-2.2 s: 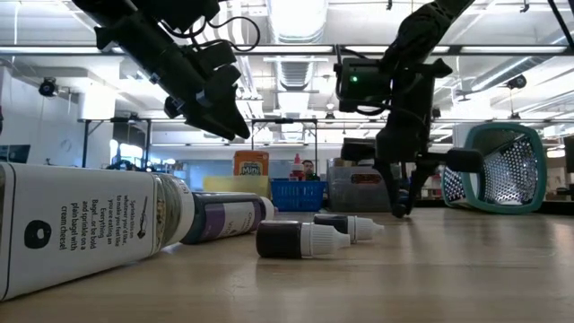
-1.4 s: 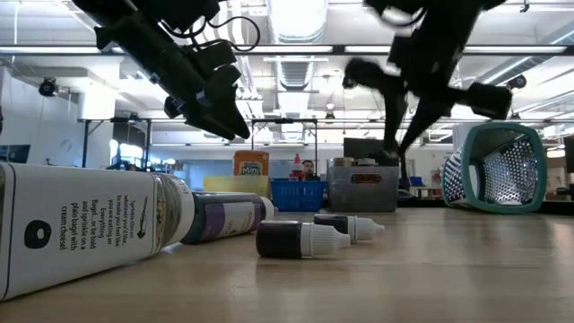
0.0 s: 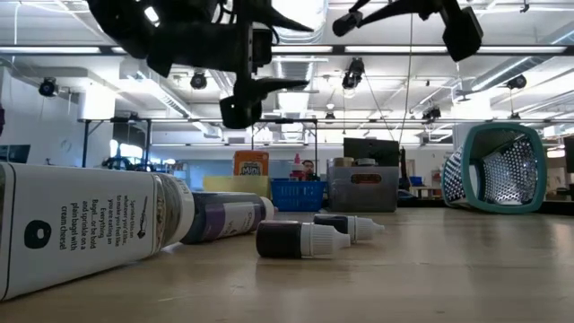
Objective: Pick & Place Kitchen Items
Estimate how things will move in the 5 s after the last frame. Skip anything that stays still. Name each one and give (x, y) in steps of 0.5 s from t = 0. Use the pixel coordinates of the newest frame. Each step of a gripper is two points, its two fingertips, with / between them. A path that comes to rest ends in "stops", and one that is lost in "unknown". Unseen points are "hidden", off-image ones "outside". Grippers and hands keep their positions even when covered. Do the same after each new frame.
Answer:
small dark dropper bottle with white cap: (346, 23) (348, 103) (350, 183) (350, 215) stops
robot's left gripper: (307, 80)/(311, 30) (328, 31)/outside (319, 70)/(323, 21) (293, 121)/(297, 85) (292, 127)/(298, 97) (307, 132)/(331, 114) (331, 156)/(362, 144) (326, 165)/(357, 154) (301, 158)/(326, 155) (299, 110)/(316, 93) (242, 85)/(254, 70)
robot's right gripper: (358, 24)/(355, 17) (352, 10)/(351, 6) (352, 8)/(352, 7) (372, 40)/(372, 40) (389, 62)/(389, 62) (400, 50)/(400, 50) (417, 61)/(417, 61) (431, 74)/(431, 74) (429, 94)/(429, 94) (402, 104)/(402, 104) (380, 145)/(361, 142)

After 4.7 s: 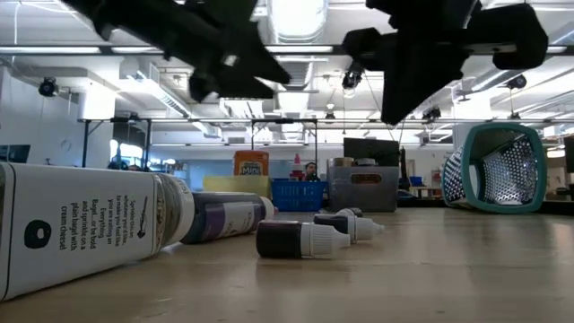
robot's left gripper: (270, 94)/(286, 80) (229, 84)/(240, 68) (221, 88)/(231, 71) stops
robot's right gripper: (391, 122)/(388, 121) (378, 164)/(350, 158) (370, 192)/(339, 187) (352, 191)/(322, 186) (356, 227)/(327, 221) (354, 225)/(336, 221) (354, 223)/(345, 222) (369, 222)/(346, 217) (361, 219)/(348, 217) (363, 221)/(342, 216) (359, 222)/(345, 219)

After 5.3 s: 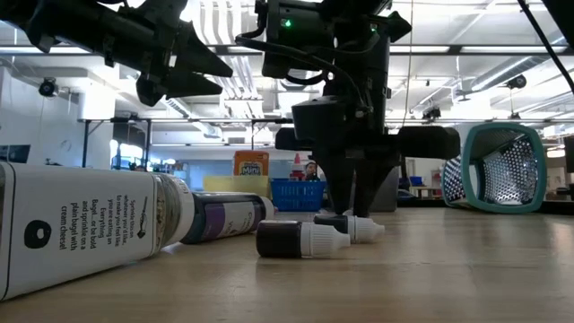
small dark dropper bottle with white cap: (350, 215) (336, 202) (323, 189) (253, 91) (270, 98) (278, 138) (271, 173) (265, 196) (265, 202) stops
robot's left gripper: (221, 89)/(231, 72) (220, 92)/(230, 75) (219, 91)/(229, 74) (216, 74)/(226, 57) (217, 65)/(227, 48) stops
robot's right gripper: (357, 222)/(347, 220) (342, 221)/(334, 220) (323, 202)/(317, 202) (235, 85)/(234, 85) (264, 96)/(264, 98) (285, 117)/(286, 119) (268, 161)/(268, 163) (256, 192)/(257, 193) (256, 199)/(259, 201) (258, 169)/(260, 174) (273, 158)/(274, 160)

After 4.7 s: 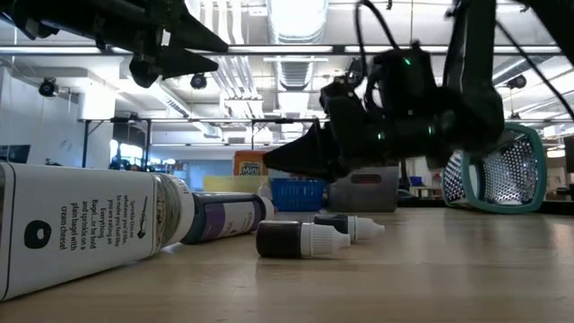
robot's left gripper: (217, 65)/(227, 47) (217, 65)/(227, 47) (217, 67)/(226, 49) (216, 69)/(226, 51) (217, 67)/(226, 49) (179, 65)/(198, 54) (169, 65)/(190, 56) stops
robot's right gripper: (264, 159)/(265, 163) (280, 147)/(279, 149) (270, 158)/(267, 160) (267, 185)/(264, 185) (262, 177)/(260, 177) (269, 180)/(267, 180) (267, 179)/(266, 180) (263, 177)/(263, 179) (262, 179)/(261, 181) (261, 192)/(261, 192) (268, 196)/(268, 196)

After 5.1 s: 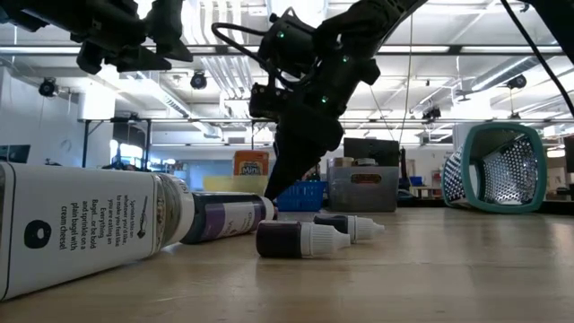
small dark dropper bottle with white cap: (268, 203) (267, 203) (272, 203) (283, 182) (295, 155) (298, 163) (296, 183) (296, 186) hidden hidden hidden
robot's right gripper: (268, 196)/(267, 196) (265, 194)/(265, 194) (269, 194)/(269, 194) (280, 169)/(279, 170) (294, 138)/(294, 139) (296, 156)/(298, 156) (292, 178)/(293, 178) (292, 181)/(294, 182) (289, 183)/(291, 183) (287, 196)/(288, 196) (286, 195)/(290, 195)

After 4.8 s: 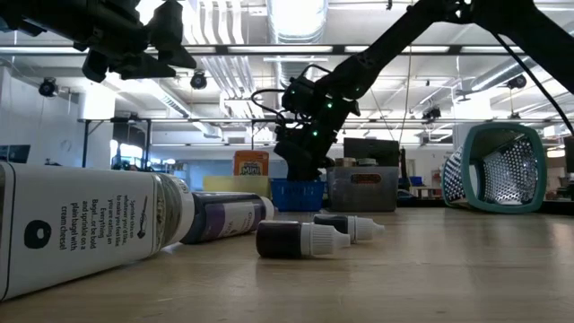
robot's left gripper: (176, 72)/(196, 63) (176, 72)/(196, 63) (176, 72)/(196, 63) (176, 73)/(196, 65) (178, 72)/(197, 64) (179, 71)/(198, 63) (195, 51)/(211, 32) (213, 34)/(230, 12) (210, 62)/(230, 42) (198, 75)/(218, 58) (168, 90)/(190, 80)
robot's right gripper: (286, 195)/(289, 195) (284, 195)/(291, 195) (286, 183)/(292, 184) (289, 156)/(292, 157) (310, 135)/(310, 136) (333, 95)/(333, 95) (377, 85)/(377, 85) (374, 89)/(374, 89) (355, 86)/(352, 86) (330, 120)/(294, 112) (295, 166)/(258, 157)

